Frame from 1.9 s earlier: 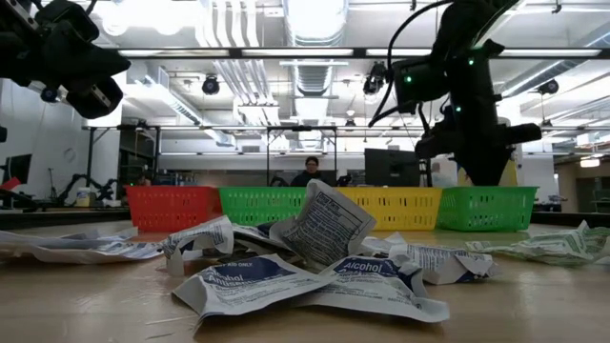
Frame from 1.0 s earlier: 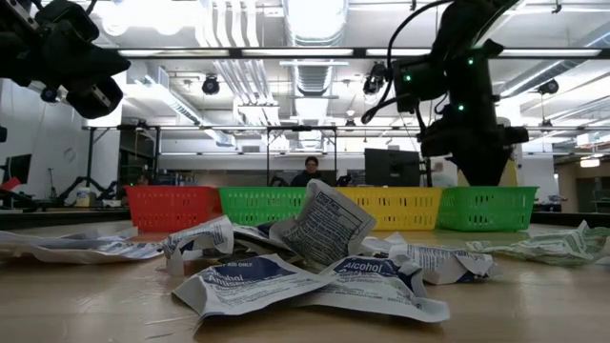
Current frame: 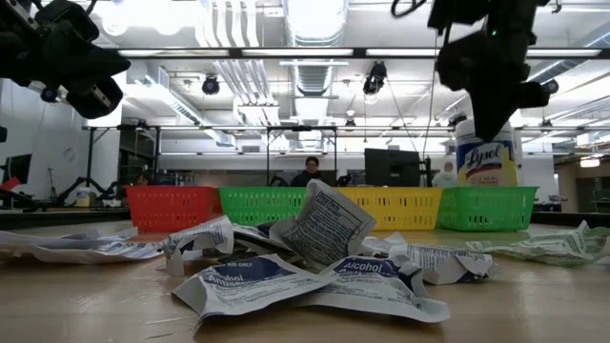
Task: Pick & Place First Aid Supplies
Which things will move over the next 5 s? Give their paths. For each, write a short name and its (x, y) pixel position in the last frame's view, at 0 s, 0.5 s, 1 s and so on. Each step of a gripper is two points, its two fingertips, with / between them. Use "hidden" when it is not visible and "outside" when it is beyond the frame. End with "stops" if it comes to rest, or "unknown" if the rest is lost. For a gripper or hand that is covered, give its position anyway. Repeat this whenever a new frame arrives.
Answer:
alcohol wipe packet with printed back: (327, 225) (327, 225) (327, 225) (327, 225) (327, 225) (327, 225) (327, 225) (327, 225) (331, 219) (336, 211) (366, 122)
white and navy wipe packet: (386, 248) (386, 248) (386, 248) (386, 248) (386, 248) (386, 248) (386, 248) (386, 248) (387, 245) (389, 242) (377, 221)
crumpled alcohol wipe packet: (443, 264) (443, 264) (443, 264) (443, 264) (443, 264) (443, 264) (443, 264) (443, 264) (443, 261) (443, 258) (446, 251)
robot's right gripper: (480, 137)/(485, 140) (463, 84)/(464, 91) outside (455, 4)/(441, 22) (400, 2)/(381, 32) (395, 133)/(364, 160) (352, 163)/(341, 176) (343, 175)/(333, 187) (330, 226)/(326, 228) (337, 221)/(337, 221) (371, 89)/(371, 89)

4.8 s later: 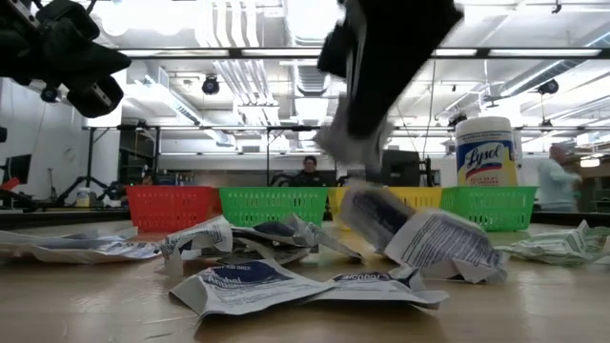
alcohol wipe packet with printed back: (353, 138) (392, 90) (441, 90) (467, 111) (462, 139) (464, 166) (471, 184) hidden hidden hidden hidden
white and navy wipe packet: (377, 215) (375, 233) (374, 239) stops
robot's right gripper: (361, 133)/(361, 134) (412, 78)/(412, 78) (441, 93)/(441, 93) (478, 110)/(478, 110) (457, 142)/(457, 142) (462, 164)/(462, 164) (467, 184)/(467, 184) (471, 194)/(471, 194) (465, 193)/(465, 193) (446, 158)/(447, 160) (426, 94)/(422, 104)

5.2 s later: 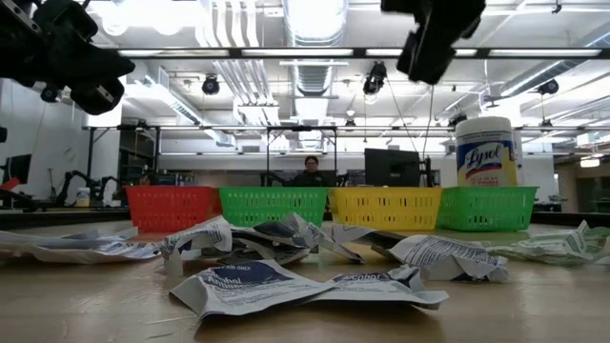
small crumpled wipe packet: hidden hidden hidden hidden hidden hidden hidden hidden hidden (342, 212) (423, 218)
robot's right gripper: (419, 64)/(413, 77) outside/(412, 1) (376, 6)/(367, 23) (294, 109)/(291, 122) (288, 194)/(288, 199) (284, 218)/(286, 222) (274, 238)/(278, 239) (278, 244)/(280, 243) (282, 244)/(282, 244) (328, 207)/(328, 207) (443, 157)/(442, 157)

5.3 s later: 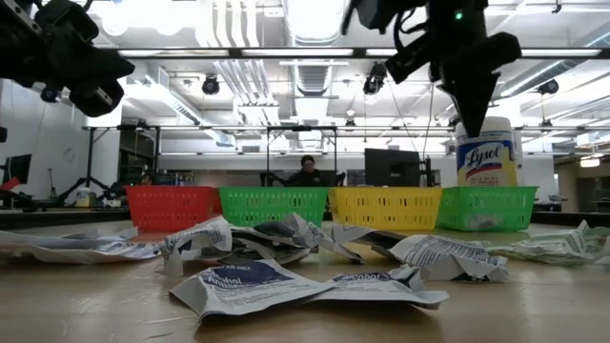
small crumpled wipe packet: (483, 222) (488, 226) (491, 228) (491, 228) (491, 228) (491, 228) (492, 228) (464, 183) (417, 107) (427, 108) (453, 127)
robot's right gripper: (474, 136)/(474, 136) (489, 137)/(488, 137) (525, 175)/(521, 175) (521, 204)/(511, 203) (501, 218)/(494, 215) (499, 240)/(495, 236) (507, 246)/(505, 244) (505, 210)/(505, 210) (427, 97)/(427, 98) (422, 96)/(422, 96) (456, 131)/(456, 131)

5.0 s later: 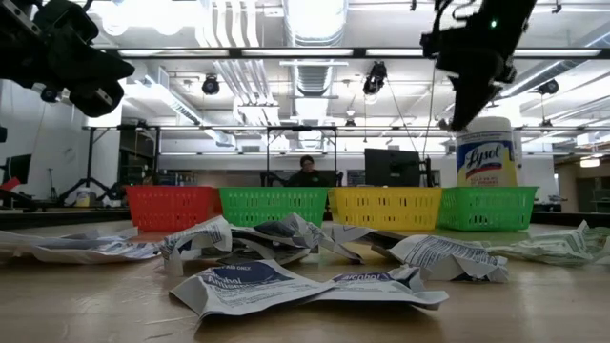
small crumpled wipe packet: (453, 127) (469, 153) (473, 167) (481, 189) hidden hidden hidden hidden hidden hidden hidden
robot's right gripper: (456, 131)/(456, 131) (473, 157)/(473, 157) (471, 165)/(471, 165) (480, 193)/(480, 193) (479, 194)/(479, 194) (464, 180)/(469, 182) (425, 98)/(428, 105) (405, 3)/(403, 18) outside (412, 30)/(401, 51) (379, 134)/(368, 144)

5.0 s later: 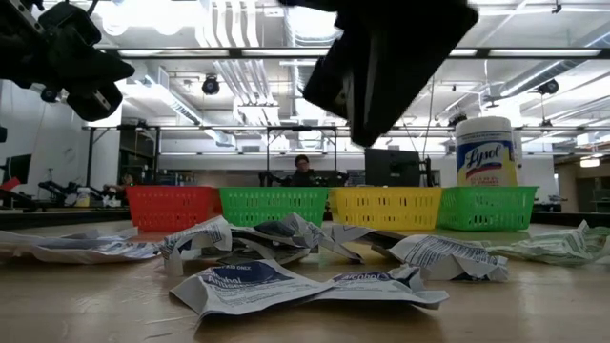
white and navy wipe packet: (374, 239) (374, 239) (374, 239) (384, 244) (393, 249) stops
creased white and navy wipe packet: (305, 236) (305, 236) (305, 236) (299, 238) (294, 239) stops
robot's left gripper: (130, 79)/(130, 79) (130, 81)/(130, 81) (130, 81)/(130, 81) (130, 81)/(130, 81) (130, 81)/(130, 81) (130, 81)/(130, 81) (130, 81)/(130, 81) (129, 82)/(129, 82) (129, 111)/(129, 111) (133, 105)/(133, 105) (133, 105)/(133, 105)
robot's right gripper: (379, 134)/(368, 144) (364, 180)/(354, 184) (367, 185)/(353, 190) (368, 244)/(357, 242) (372, 248)/(365, 247) (370, 248)/(365, 247) (386, 237)/(375, 235) (383, 263)/(374, 261) (379, 260)/(376, 259) (378, 260)/(378, 260) (370, 241)/(370, 241)

